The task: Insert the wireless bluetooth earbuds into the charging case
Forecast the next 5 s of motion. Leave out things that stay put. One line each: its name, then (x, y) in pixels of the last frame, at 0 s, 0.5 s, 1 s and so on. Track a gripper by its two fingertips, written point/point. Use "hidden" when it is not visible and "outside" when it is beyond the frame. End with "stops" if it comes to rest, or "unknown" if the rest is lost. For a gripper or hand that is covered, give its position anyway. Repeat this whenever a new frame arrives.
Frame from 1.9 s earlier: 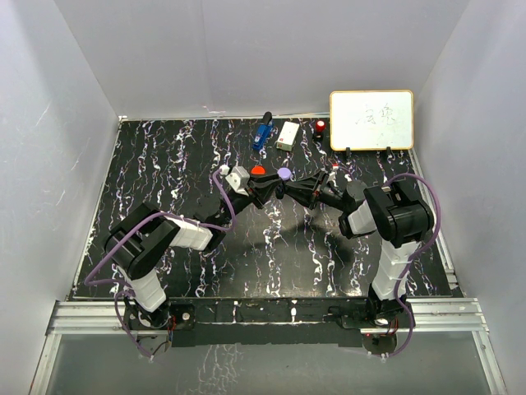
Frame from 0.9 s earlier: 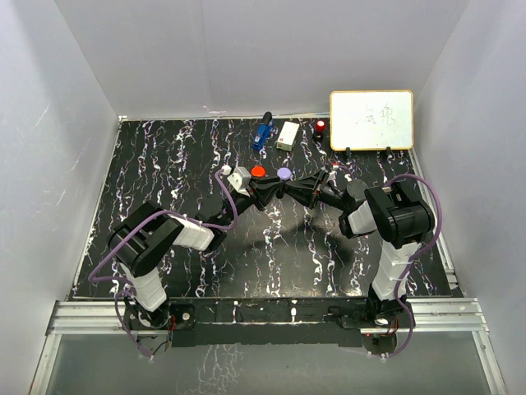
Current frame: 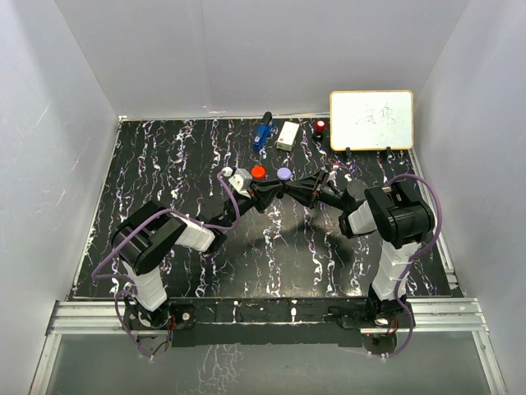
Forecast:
robot's left gripper: (280, 182)/(282, 184) (279, 183)/(281, 185) (279, 183)/(280, 185) (277, 181)/(282, 187) (268, 167)/(279, 177) (257, 175)/(270, 184) (257, 180)/(270, 189) (262, 180)/(275, 190) stops

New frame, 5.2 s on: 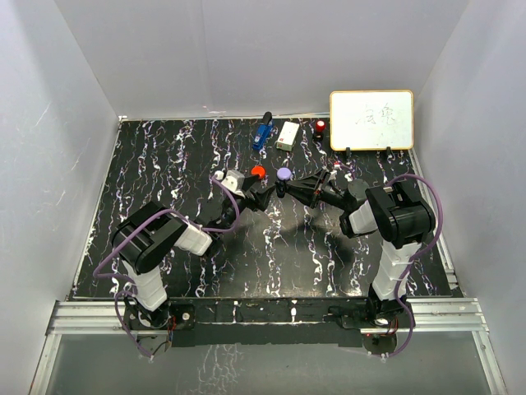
robot's left gripper: (262, 176)/(275, 185) (260, 176)/(274, 184) (266, 194)/(284, 213) (268, 181)/(289, 199) (265, 174)/(287, 192) (253, 171)/(277, 187) (217, 178)/(245, 183) (222, 194)/(249, 194) (209, 189)/(235, 185) (204, 189)/(230, 185) (197, 190)/(224, 185)
robot's right gripper: (287, 185)/(286, 188) (287, 185)/(286, 188) (287, 184)/(286, 187) (287, 184)/(286, 187) (287, 185)/(286, 187) (288, 188)/(287, 191) (285, 191)/(285, 193) (286, 192)/(287, 194) (282, 193)/(286, 197) (296, 191)/(311, 203) (340, 175)/(358, 194)

